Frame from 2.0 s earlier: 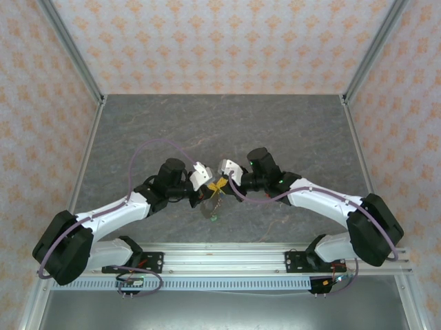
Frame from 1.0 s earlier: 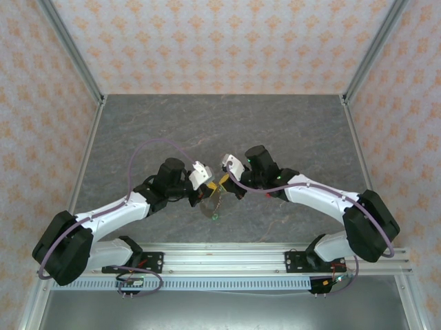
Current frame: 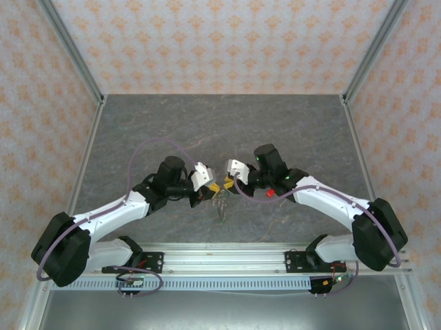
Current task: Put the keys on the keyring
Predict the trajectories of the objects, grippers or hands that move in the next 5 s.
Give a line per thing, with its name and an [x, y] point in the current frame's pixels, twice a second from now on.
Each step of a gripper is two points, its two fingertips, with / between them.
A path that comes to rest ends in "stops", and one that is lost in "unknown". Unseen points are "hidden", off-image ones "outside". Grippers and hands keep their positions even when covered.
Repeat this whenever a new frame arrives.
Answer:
robot's right gripper: [225, 185]/[226, 181] [223, 188]/[224, 184] [224, 193]/[224, 188] stops

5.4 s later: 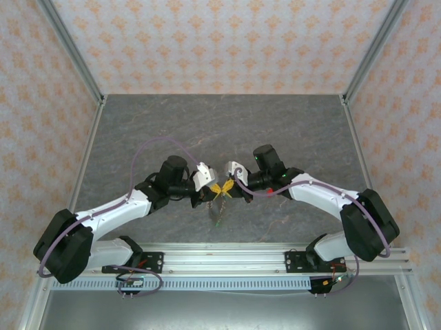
robot's left gripper: [221, 190]/[221, 192] [220, 188]/[221, 192] [220, 189]/[220, 191] [221, 190]/[221, 190] [222, 189]/[222, 190] [219, 184]/[220, 189] [218, 183]/[220, 189] [220, 184]/[221, 189] [218, 181]/[220, 187] [219, 186]/[220, 190] [221, 185]/[222, 187]

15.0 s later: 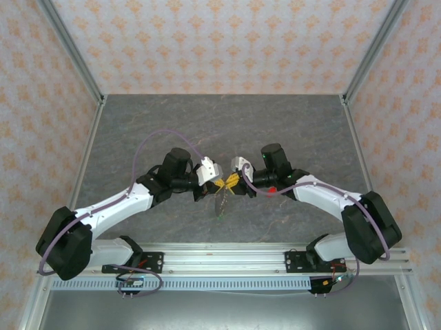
large metal keyring: [221, 200] [224, 199] [224, 199] [223, 199] [223, 201] [223, 206] [224, 208] [224, 207] [219, 206] [212, 203] [206, 200]
key with green tag: [228, 186] [227, 182] [224, 181] [224, 182] [227, 181] [237, 189] [244, 196] [245, 195] hidden hidden [228, 204]
robot's left gripper: [224, 184]/[224, 184] [224, 183]/[224, 183] [223, 184]/[223, 184] [222, 184]/[222, 184] [222, 186]/[222, 186] [238, 192]/[238, 192] [236, 193]/[238, 199] [214, 167]/[222, 175] [163, 175]/[186, 176] [156, 194]/[179, 189] [160, 202]/[183, 196]
robot's right gripper: [227, 187]/[227, 184] [228, 185]/[228, 181] [230, 184]/[231, 178] [229, 190]/[230, 184] [231, 186]/[232, 180] [259, 156]/[263, 154] [257, 171]/[263, 170] [245, 196]/[250, 195] [240, 218]/[245, 218] [213, 219]/[219, 218] [227, 197]/[230, 197]

